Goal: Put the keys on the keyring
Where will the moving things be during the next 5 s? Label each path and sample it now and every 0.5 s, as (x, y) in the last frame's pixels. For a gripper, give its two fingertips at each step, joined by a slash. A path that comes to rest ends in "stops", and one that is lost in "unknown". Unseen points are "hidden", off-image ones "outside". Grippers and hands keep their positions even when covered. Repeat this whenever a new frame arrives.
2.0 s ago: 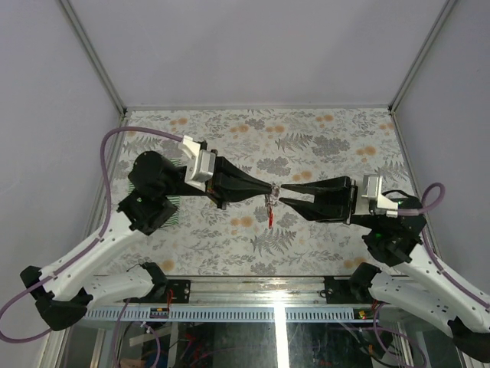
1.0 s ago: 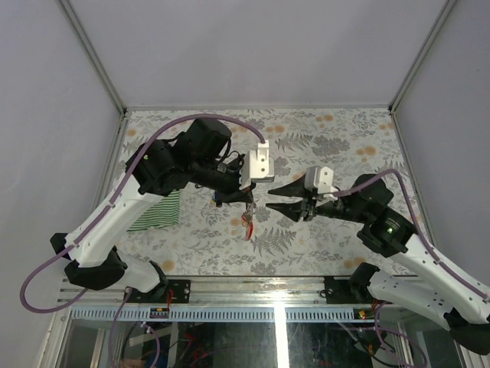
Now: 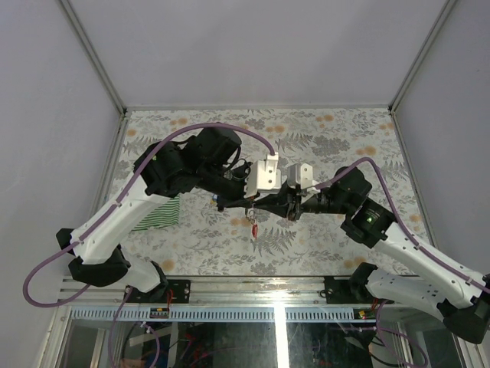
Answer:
metal keyring with red handle: (253, 220) (255, 220) (259, 221) (263, 222) (265, 224) (265, 221) (265, 216) (267, 210) (270, 213) stops
robot's left gripper: (252, 205)/(252, 205) (248, 199)/(248, 211) (256, 199)/(256, 212) (262, 203)/(262, 211) (263, 210)/(263, 211) (263, 208)/(263, 208) (266, 204)/(266, 204) (262, 195)/(263, 201) (265, 190)/(266, 197) (269, 191)/(269, 199) (272, 195)/(272, 200)
robot's right gripper: (254, 204)/(254, 204) (255, 203)/(255, 203) (264, 207)/(264, 207) (266, 209)/(266, 209) (267, 209)/(267, 209) (271, 203)/(271, 203) (270, 193)/(270, 193) (274, 191)/(274, 191) stops

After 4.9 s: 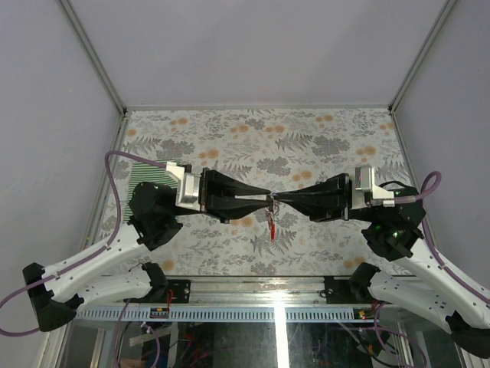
metal keyring with red handle: (272, 215) (273, 215) (273, 209) (266, 212) (259, 215) (255, 217) (250, 220) (250, 222) (250, 223) (253, 221) (258, 221)
robot's left gripper: (272, 193)/(272, 200) (273, 198)/(273, 199) (274, 194)/(274, 194) (268, 200)/(268, 200) (254, 201)/(254, 201) (249, 205)/(249, 205) (249, 206)/(249, 206) (250, 207)/(250, 207) (250, 208)/(250, 208) (250, 205)/(250, 209) (247, 203)/(247, 215)
robot's right gripper: (276, 194)/(276, 194) (276, 195)/(276, 195) (281, 199)/(282, 191) (280, 200)/(281, 191) (266, 208)/(267, 198) (259, 210)/(259, 201) (253, 210)/(254, 202) (253, 210)/(253, 202) (252, 206)/(252, 206) (255, 204)/(255, 204) (264, 202)/(264, 202)

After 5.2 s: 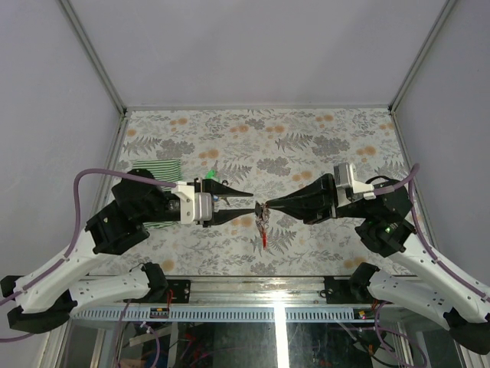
robot's left gripper: (256, 199)/(256, 210) (262, 203)/(262, 213) (262, 208)/(262, 208) (262, 207)/(262, 207) (265, 206)/(264, 210) (265, 194)/(265, 202) (270, 195)/(270, 204) (273, 200)/(273, 202) (274, 198)/(274, 198) (264, 201)/(264, 201) (255, 205)/(255, 205)
robot's right gripper: (267, 203)/(267, 203) (267, 204)/(267, 204) (268, 203)/(268, 203) (271, 198)/(271, 198) (274, 194)/(274, 194) (274, 195)/(274, 195) (274, 195)/(274, 195) (274, 195)/(274, 195) (278, 200)/(279, 192) (276, 201)/(278, 192) (262, 209)/(263, 199)

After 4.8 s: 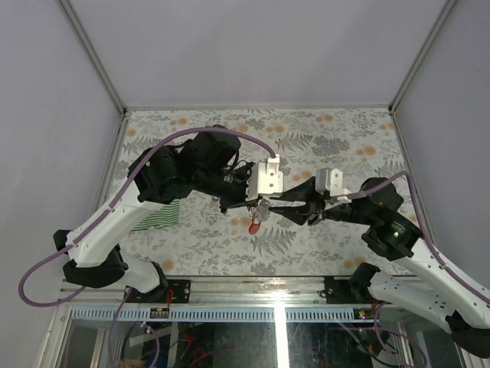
metal keyring with red handle: (259, 215) (254, 217) (254, 220) (255, 222) (263, 217) (267, 212) (278, 182) (280, 175) stops
robot's left gripper: (258, 203)/(258, 203) (255, 207)/(255, 207) (254, 207)/(254, 207) (254, 204)/(254, 208) (254, 203)/(255, 210) (260, 191)/(262, 201) (261, 177)/(271, 199) (260, 174)/(274, 192) (267, 171)/(277, 183) (273, 176)/(276, 180) (276, 178)/(277, 179)
robot's right gripper: (268, 207)/(269, 197) (257, 209)/(258, 199) (256, 206)/(256, 203) (257, 205)/(257, 205) (263, 204)/(263, 204) (269, 194)/(269, 194) (281, 161)/(281, 161) (286, 151)/(286, 151) (287, 148)/(287, 148) (289, 148)/(289, 148) (292, 149)/(292, 149)

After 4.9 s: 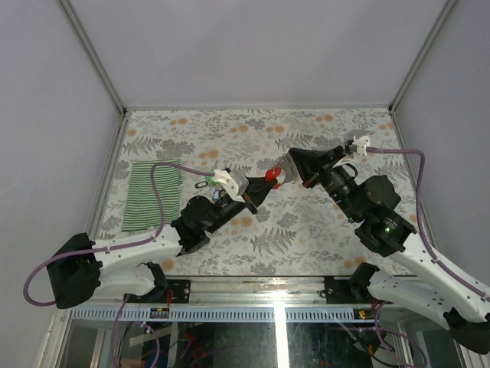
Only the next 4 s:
metal keyring with red handle: (282, 172) (280, 182) (280, 196) (281, 211) (281, 222) (273, 216) (269, 211) stops
robot's left gripper: (276, 178)/(276, 178) (273, 184)/(274, 185) (263, 189)/(263, 189) (275, 209)/(276, 209) (276, 213)/(276, 213) (269, 203)/(271, 204) (249, 194)/(256, 196) (207, 157)/(228, 161) (171, 170)/(199, 168)
robot's right gripper: (292, 149)/(292, 149) (301, 153)/(313, 148) (301, 162)/(323, 154) (302, 166)/(325, 159) (302, 171)/(327, 163) (300, 179)/(328, 169) (302, 181)/(331, 167) (317, 181)/(347, 167) (323, 181)/(353, 171)

